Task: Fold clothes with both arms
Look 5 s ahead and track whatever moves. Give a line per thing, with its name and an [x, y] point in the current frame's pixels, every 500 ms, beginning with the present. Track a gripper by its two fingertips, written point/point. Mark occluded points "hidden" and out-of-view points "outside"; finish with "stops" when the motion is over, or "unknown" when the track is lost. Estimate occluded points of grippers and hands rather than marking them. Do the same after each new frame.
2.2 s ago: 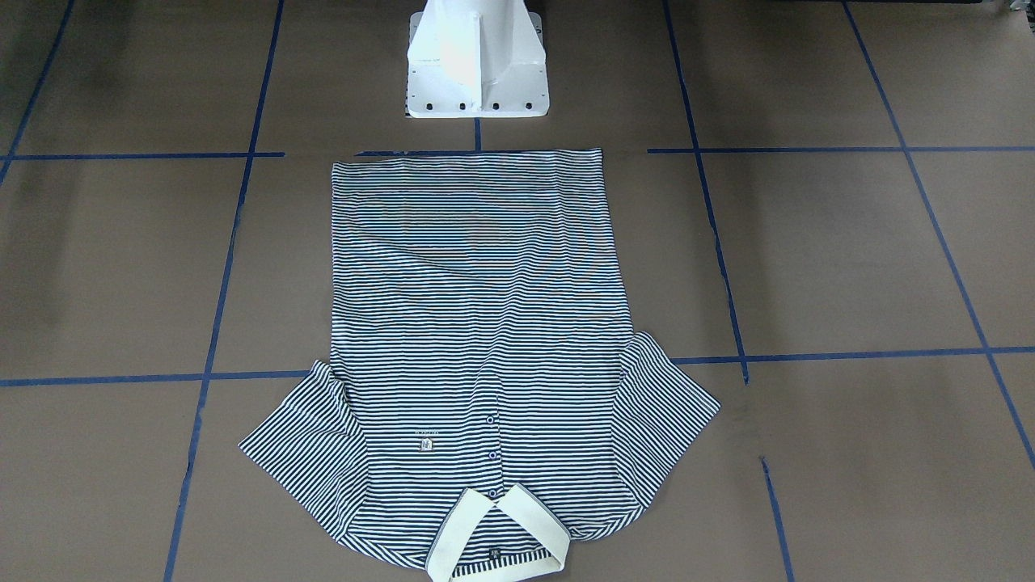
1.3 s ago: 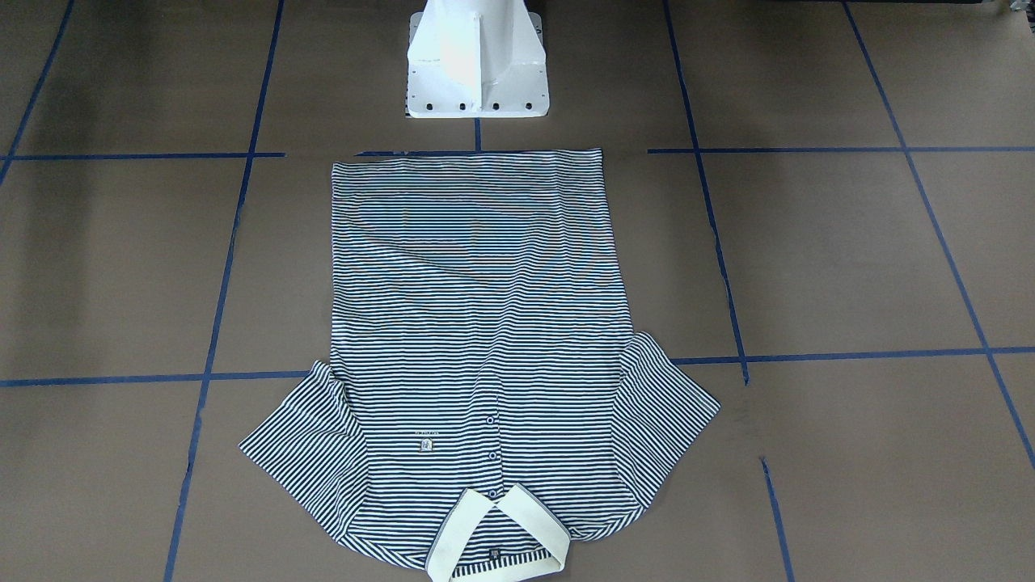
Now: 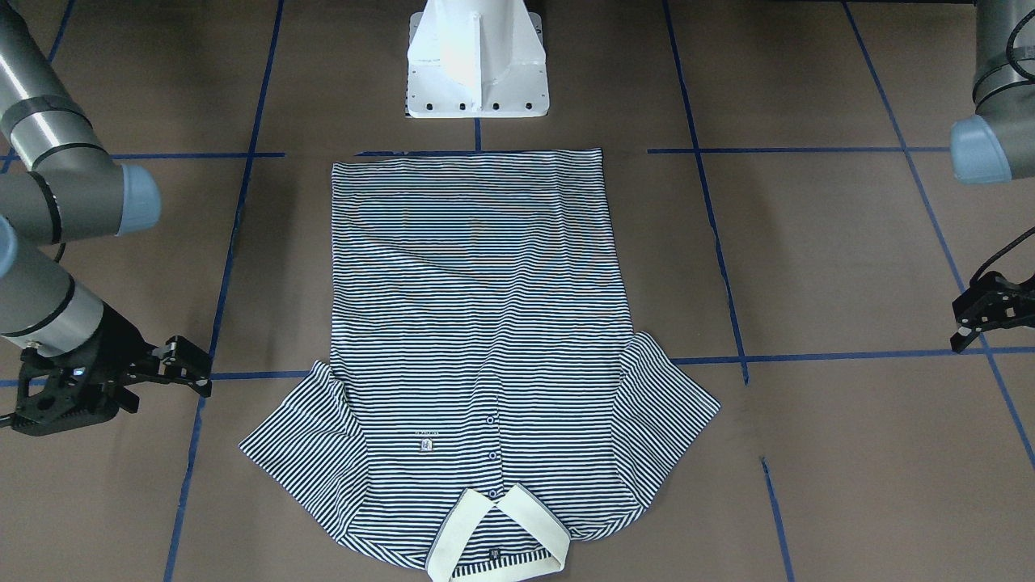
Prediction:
robot's left gripper: outside/[958, 348] [1027, 374]/[948, 354] [1028, 374]/[949, 354] [1033, 373]/[954, 353] [1033, 370]/[956, 350] [1033, 368]/[956, 348] [1033, 367]/[956, 347] [1033, 367]/[957, 347] [1033, 367]/[957, 347] [1030, 369]/[953, 349] [974, 382]/[900, 369]
robot's right gripper: [209, 393]/[141, 408] [267, 429]/[200, 442] [276, 441]/[211, 454] [278, 442]/[219, 454] [268, 445]/[241, 451] [263, 448]/[261, 449] [292, 438]/[290, 439] [368, 418]/[366, 419] [408, 451]/[406, 452] [417, 452]/[400, 458] [456, 419]/[393, 433]

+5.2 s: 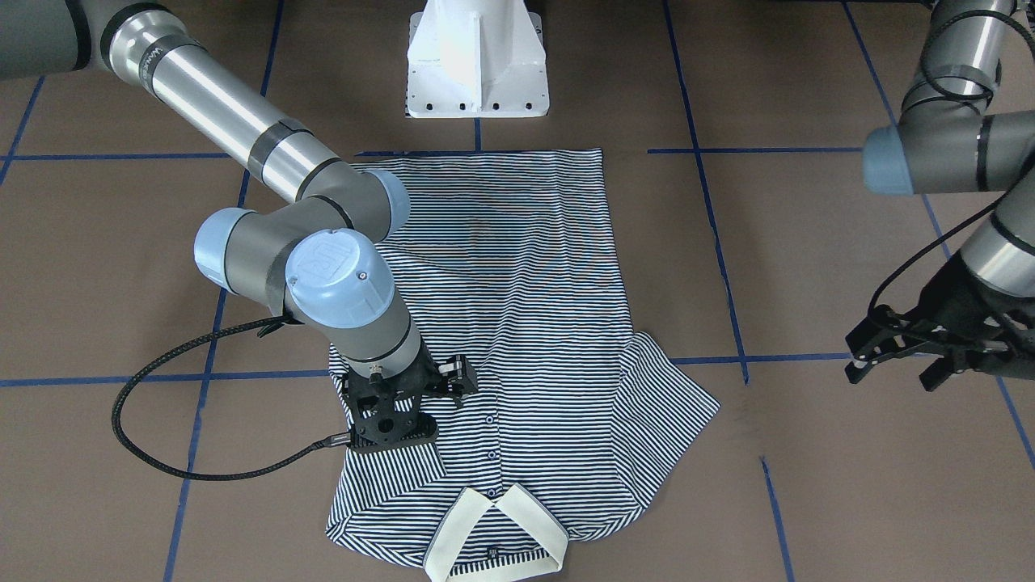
robot's left gripper: [926, 386]/[856, 377] [796, 398]/[736, 402] [753, 400]/[696, 407] [737, 407]/[683, 414] [730, 409]/[685, 415] [704, 414]/[701, 414] [665, 407]/[664, 408] [608, 424]/[606, 424] [562, 422]/[560, 422] [542, 424]/[538, 425] [558, 427]/[517, 437]
robot's right gripper: [458, 405]/[392, 416] [406, 385]/[337, 389] [362, 391]/[292, 393] [359, 392]/[289, 394] [358, 394]/[288, 395] [357, 395]/[287, 396] [356, 395]/[286, 397] [354, 394]/[285, 395] stops

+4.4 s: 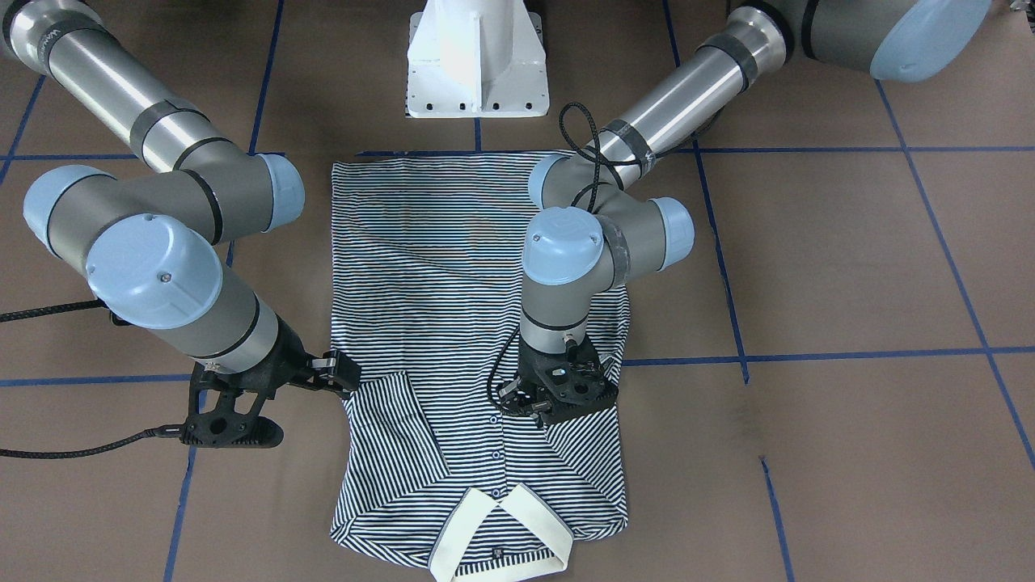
robot's left gripper: [543, 422]/[539, 423] [556, 428]/[520, 437] [581, 396]/[519, 404] [657, 308]/[593, 303] [697, 240]/[633, 228] [697, 230]/[634, 216] [699, 229]/[635, 214] [702, 230]/[638, 215] [702, 230]/[638, 216] [691, 228]/[631, 222] [637, 180]/[593, 193]
robot's right gripper: [347, 393]/[278, 393] [347, 393]/[278, 393] [348, 379]/[280, 380] [322, 287]/[262, 285] [342, 203]/[291, 197] [361, 184]/[312, 179] [363, 181]/[318, 177] [354, 180]/[330, 178] [344, 177]/[343, 177] [348, 169]/[347, 169] [350, 164]/[350, 164]

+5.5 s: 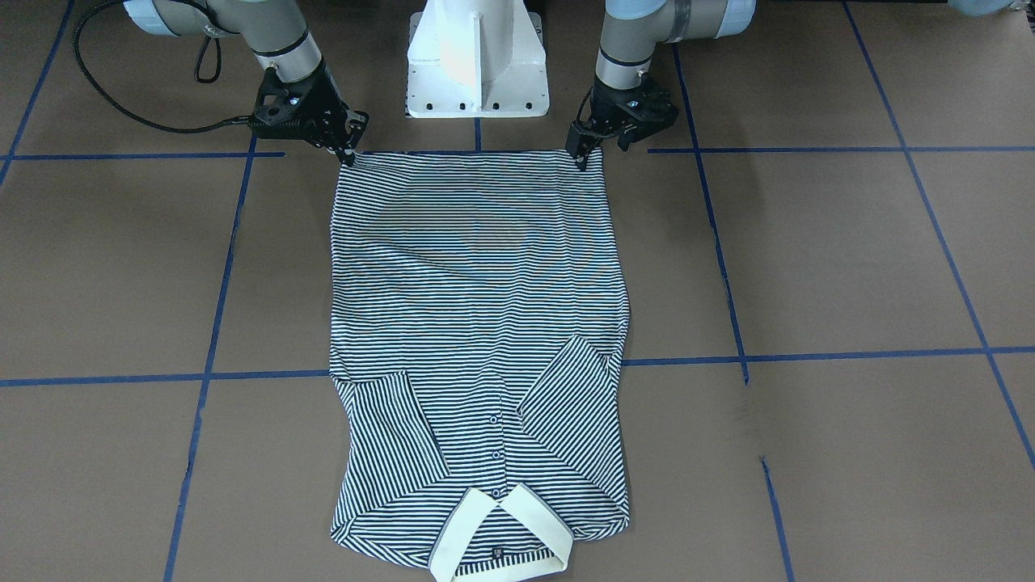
striped polo shirt: [479, 362] [479, 362] [479, 362] [479, 361] [479, 361] [480, 348] [484, 304] [489, 260] [489, 298] [491, 329] [493, 340]
robot's left gripper: [619, 151]/[581, 168] [618, 148]/[581, 166] [615, 149]/[581, 165] [607, 152]/[584, 163] [587, 154]/[587, 155] [585, 134]/[584, 134] [598, 69]/[597, 69] [600, 46]/[599, 46] [624, 110]/[623, 110] [648, 211]/[647, 211] [667, 319]/[666, 319]
robot's right gripper: [351, 164]/[350, 164] [350, 165]/[350, 165] [351, 164]/[350, 164] [351, 165]/[350, 165] [351, 164]/[350, 164] [355, 145]/[354, 145] [356, 87]/[355, 87] [352, 80]/[351, 80] [346, 167]/[346, 167] [339, 277]/[338, 277] [347, 366]/[346, 366]

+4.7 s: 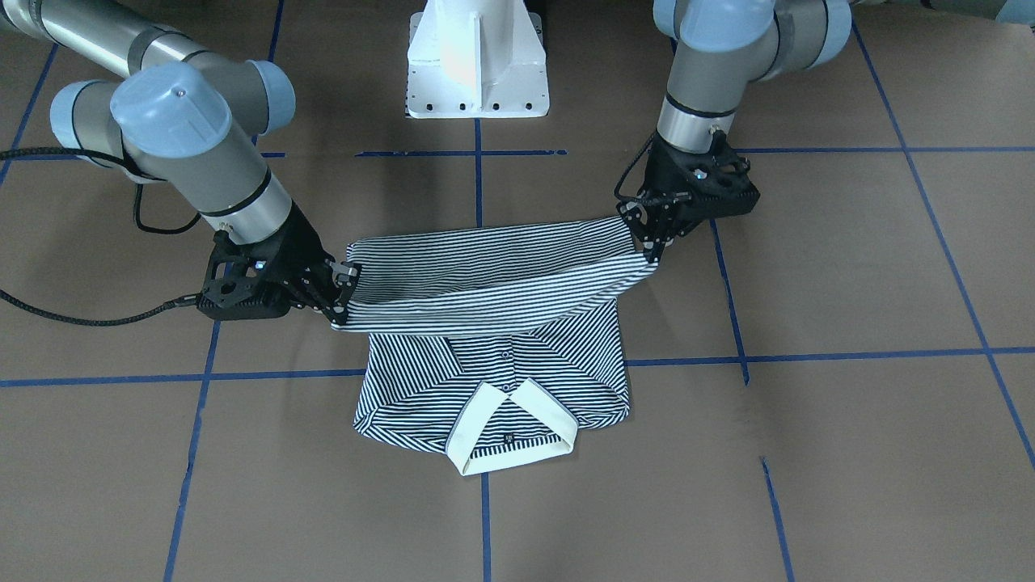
striped polo shirt: [492, 338] [494, 341] [495, 344] [496, 346] [496, 347] [496, 347] [496, 348] [496, 348] [496, 348] [496, 348] [466, 314]
robot's left gripper: [652, 260]/[650, 260] [680, 356]/[678, 356] [683, 378]/[682, 378] [668, 383]/[667, 384] [678, 381]/[652, 385] [693, 367]/[635, 376] [687, 354]/[628, 360] [681, 342]/[621, 347] stops
robot's right gripper: [344, 321]/[343, 321] [344, 391]/[343, 391] [336, 415]/[335, 415] [348, 419]/[347, 419] [360, 417]/[333, 416] [374, 384]/[314, 384] [380, 304]/[326, 300] [385, 268]/[332, 263] [382, 273]/[330, 267] [374, 275]/[343, 271] [356, 269]/[355, 269]

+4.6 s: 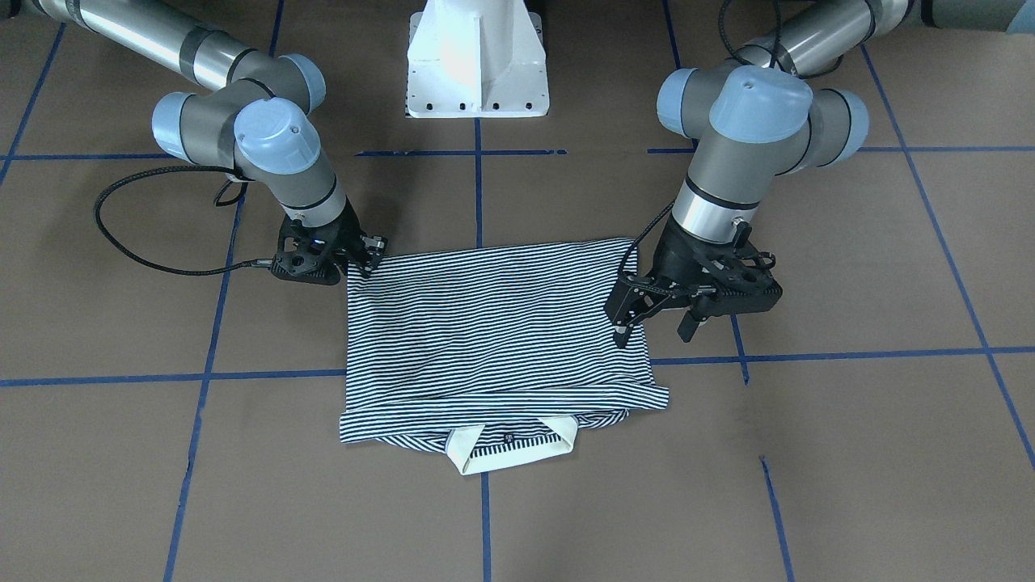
striped polo shirt: [496, 348] [459, 307] [421, 266] [397, 239] [393, 230] [390, 225] [390, 225] [391, 225] [398, 228] [405, 231] [419, 241]
robot's left gripper: [680, 339]/[620, 345] [679, 339]/[619, 344] [676, 334]/[615, 338] [668, 317]/[606, 320] [626, 282]/[569, 288] [568, 208]/[525, 227] [553, 177]/[515, 201] [556, 177]/[520, 201] [544, 185]/[529, 194] [541, 191]/[541, 192] [576, 234]/[575, 234]
robot's right gripper: [371, 275]/[348, 272] [353, 265]/[352, 264] [322, 188]/[321, 188] [306, 115]/[304, 114] [335, 111]/[297, 108] [343, 139]/[289, 135] [338, 148]/[284, 144] [338, 148]/[284, 144] [336, 148]/[282, 145] [334, 150]/[280, 146] [329, 155]/[275, 150]

